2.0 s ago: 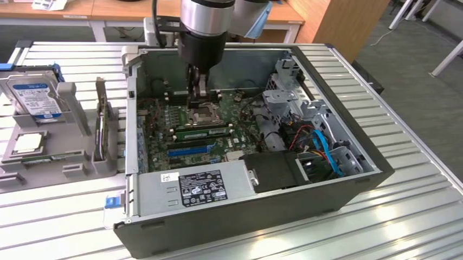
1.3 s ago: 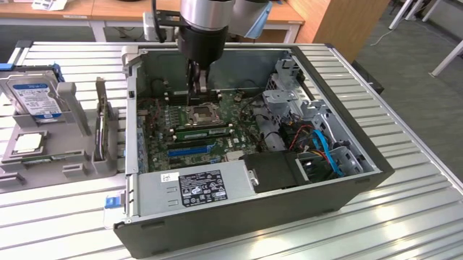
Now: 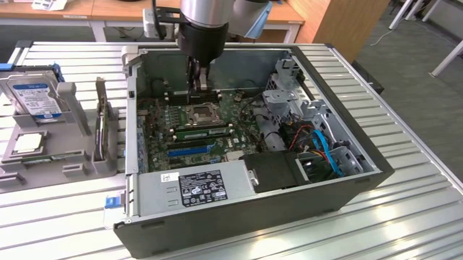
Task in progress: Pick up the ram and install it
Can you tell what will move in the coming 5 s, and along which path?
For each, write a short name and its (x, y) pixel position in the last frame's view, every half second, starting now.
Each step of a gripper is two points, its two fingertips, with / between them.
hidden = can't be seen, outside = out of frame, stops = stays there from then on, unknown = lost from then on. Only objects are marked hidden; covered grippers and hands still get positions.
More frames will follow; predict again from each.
black two-finger gripper: (194, 103)/(194, 100) (197, 102)/(197, 100) (200, 102)/(200, 100) (204, 102)/(204, 100) (207, 103)/(207, 100) (210, 103)/(210, 100) (213, 103)/(213, 100) stops

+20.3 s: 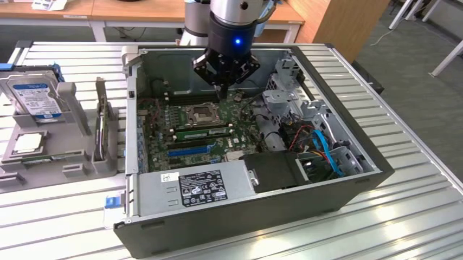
black two-finger gripper: (221, 100)/(223, 99) (216, 101)/(218, 100) (212, 102)/(215, 101) stops

